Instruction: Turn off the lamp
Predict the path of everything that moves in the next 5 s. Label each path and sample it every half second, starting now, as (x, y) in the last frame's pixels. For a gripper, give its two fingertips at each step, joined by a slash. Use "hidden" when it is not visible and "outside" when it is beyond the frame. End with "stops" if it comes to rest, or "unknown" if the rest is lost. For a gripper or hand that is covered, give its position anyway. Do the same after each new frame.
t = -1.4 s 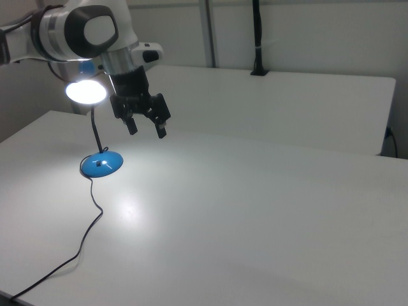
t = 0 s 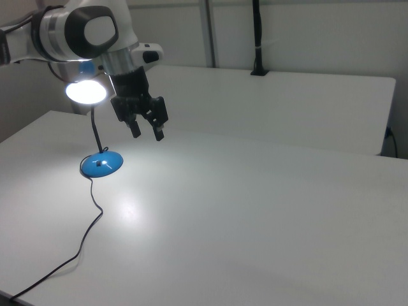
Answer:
gripper: (160, 139)/(139, 137) (151, 142)/(149, 142) (146, 144)/(145, 144) (126, 154)/(126, 154) (109, 161)/(109, 161) (105, 166)/(105, 166) (100, 165)/(100, 165) (101, 165)/(101, 165) (100, 165)/(99, 165) stops

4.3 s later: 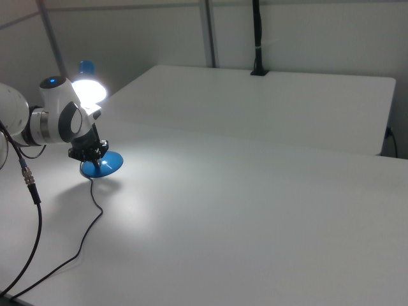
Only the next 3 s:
gripper: (98, 166)/(98, 166) (98, 167)/(98, 167) (101, 173)/(101, 173) (113, 168)/(112, 168) (126, 149)/(126, 149) (138, 143)/(133, 142) (151, 136)/(127, 132)

